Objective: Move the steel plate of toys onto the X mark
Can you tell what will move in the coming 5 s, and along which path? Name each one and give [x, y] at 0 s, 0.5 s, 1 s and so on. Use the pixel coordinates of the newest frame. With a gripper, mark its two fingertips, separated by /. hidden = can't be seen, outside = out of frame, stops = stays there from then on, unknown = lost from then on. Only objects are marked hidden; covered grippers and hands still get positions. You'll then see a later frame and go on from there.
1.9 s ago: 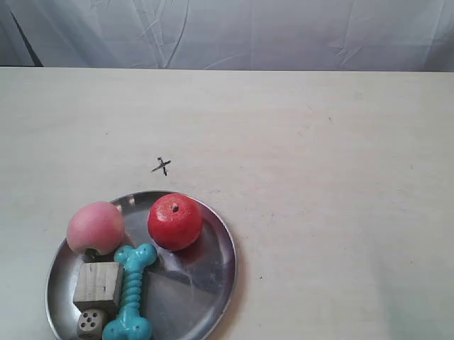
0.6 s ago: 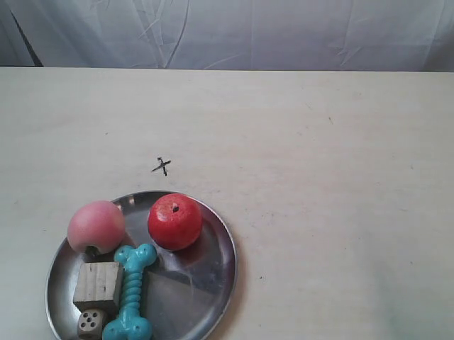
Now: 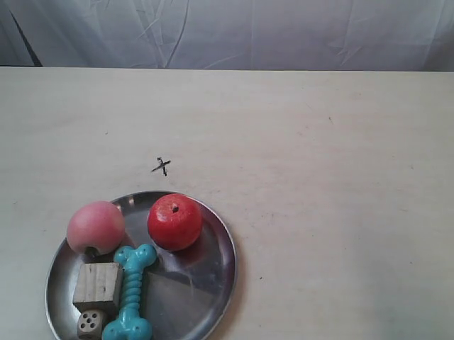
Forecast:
round steel plate: [142, 271] [142, 271] [142, 271] [142, 271] [142, 271] [142, 271] [142, 271] [152, 274] stops
red toy apple: [175, 222] [175, 222] [175, 222] [175, 222] [175, 222] [175, 222] [175, 222] [184, 225] stops
pink toy peach: [96, 228] [96, 228] [96, 228] [96, 228] [96, 228] [96, 228] [96, 228] [107, 230] stops
teal toy bone: [131, 294] [131, 294] [131, 294] [131, 294] [131, 294] [131, 294] [131, 294] [141, 297] stops
wooden cube: [98, 287] [98, 287] [98, 287] [98, 287] [98, 287] [98, 287] [98, 287] [108, 290] stops
small wooden die: [92, 324] [92, 324] [92, 324] [92, 324] [92, 324] [92, 324] [92, 324] [101, 328] stops
robot's left gripper: outside outside [31, 236]/[32, 236] [55, 268]/[55, 268] [44, 269]/[64, 255] [28, 267]/[51, 254] [27, 273]/[51, 260] [43, 282]/[65, 268] [65, 274]/[66, 274] [62, 278]/[65, 276] [51, 289]/[74, 278]
robot's right gripper: outside [406, 125]/[406, 126] [288, 236]/[288, 236] [272, 242]/[272, 242] [271, 238]/[271, 238] [239, 258]/[260, 260] [231, 264]/[258, 270] [225, 267]/[252, 275] [234, 278]/[238, 279] stops

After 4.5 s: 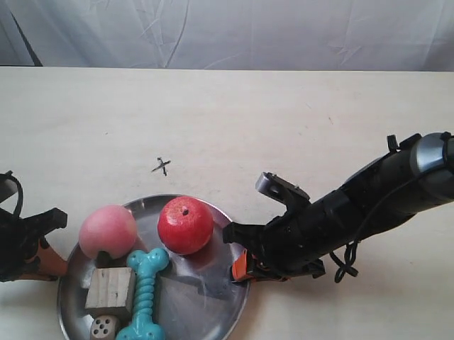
round steel plate: [154, 276] [154, 275] [154, 274] [153, 262] [145, 205] [142, 171] [147, 170] [150, 169] stops
red toy apple: [185, 225] [185, 224] [186, 223] [184, 207] [174, 157] [170, 130] [173, 132] stops
pink toy peach: [108, 232] [108, 231] [108, 231] [108, 216] [105, 161] [106, 131] [111, 133] [115, 134] stops
teal toy bone: [144, 299] [144, 298] [145, 297] [144, 279] [137, 217] [134, 183] [139, 181] stops
wooden cube: [110, 293] [111, 291] [111, 290] [112, 271] [108, 208] [108, 173] [113, 172] [117, 171] stops
small wooden die: [104, 331] [105, 329] [105, 327] [107, 307] [102, 239] [102, 201] [107, 198] [111, 195] stops
robot's left gripper: [62, 278]/[65, 276] [51, 289]/[74, 278] [65, 292]/[74, 288] [74, 280]/[78, 278] [74, 199]/[78, 197] [87, 162]/[91, 161] [85, 170]/[94, 167] [80, 165]/[100, 157] [64, 129]/[77, 124] outside outside
robot's right gripper: [234, 278]/[238, 279] [234, 279]/[238, 280] [233, 277]/[237, 279] [228, 261]/[232, 263] [215, 201]/[220, 202] [210, 161]/[213, 162] [208, 168]/[216, 171] [204, 159]/[228, 166] [239, 135]/[254, 138] [282, 37]/[283, 37] [338, 46]/[339, 46]

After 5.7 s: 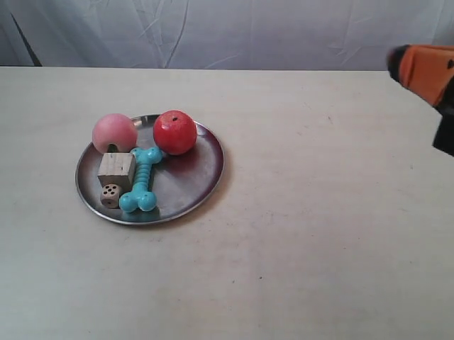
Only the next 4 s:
robot's right gripper: [392, 68]/[393, 68] outside outside stops

